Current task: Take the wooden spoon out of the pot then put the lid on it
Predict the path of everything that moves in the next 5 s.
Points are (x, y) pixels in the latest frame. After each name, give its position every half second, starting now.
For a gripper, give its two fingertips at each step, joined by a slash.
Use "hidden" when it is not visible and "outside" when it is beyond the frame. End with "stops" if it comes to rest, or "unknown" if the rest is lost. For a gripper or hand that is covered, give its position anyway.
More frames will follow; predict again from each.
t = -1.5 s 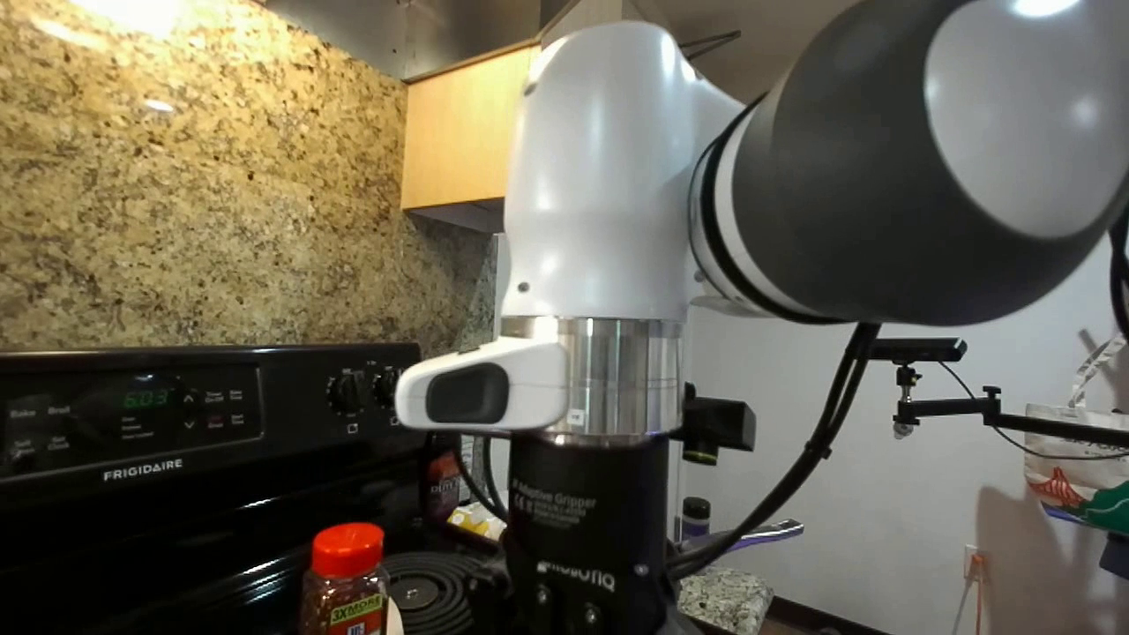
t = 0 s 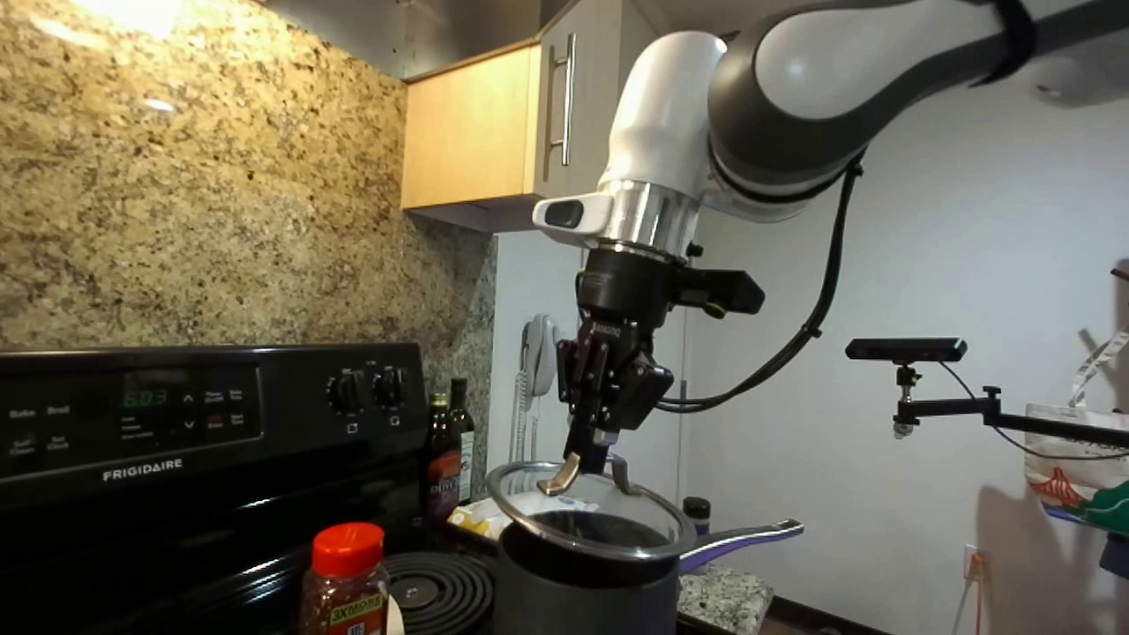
glass lid with metal handle: (591, 508) (586, 525) (587, 541) (582, 529) (590, 510) (592, 518) (592, 530) (591, 537) (589, 538) stops
gripper: (577, 463)/(589, 471) (574, 483)/(583, 492) (573, 503)/(580, 513) (569, 489)/(575, 498) (577, 467)/(583, 475) (586, 491)/(592, 501) (583, 496)/(589, 506) (580, 496)/(586, 506) (575, 490)/(581, 500) (572, 501)/(578, 511) (565, 508)/(572, 517)

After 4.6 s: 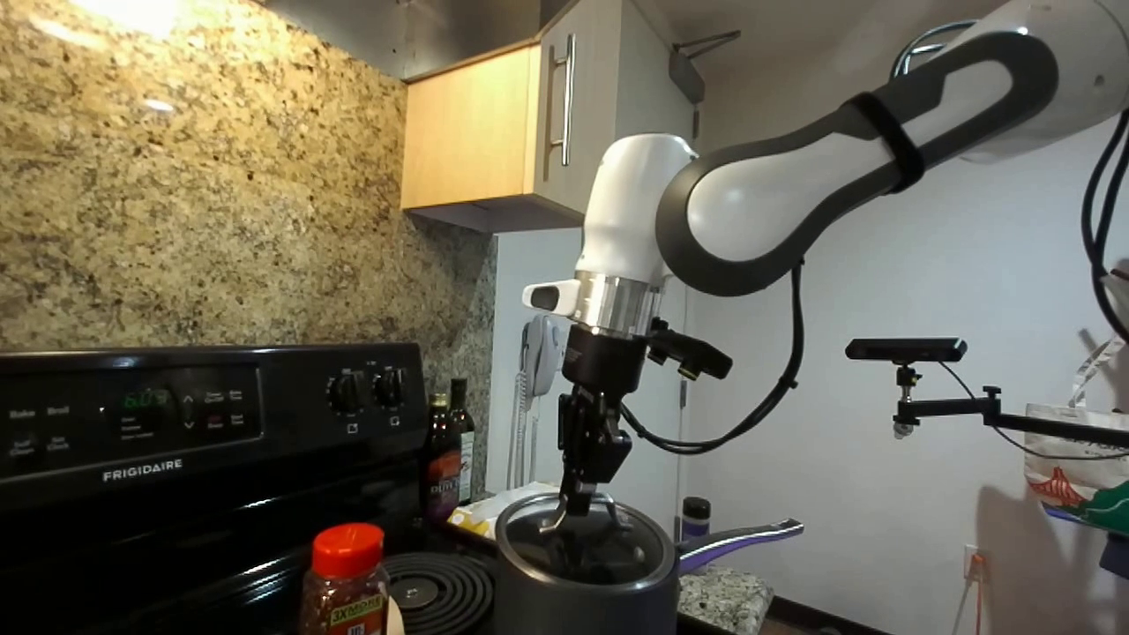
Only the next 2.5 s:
gripper: (571, 502)/(576, 512) (561, 509)/(571, 521) (552, 498)/(575, 528) (548, 431)/(581, 469) (613, 438)/(667, 489) (770, 448)/(836, 489)

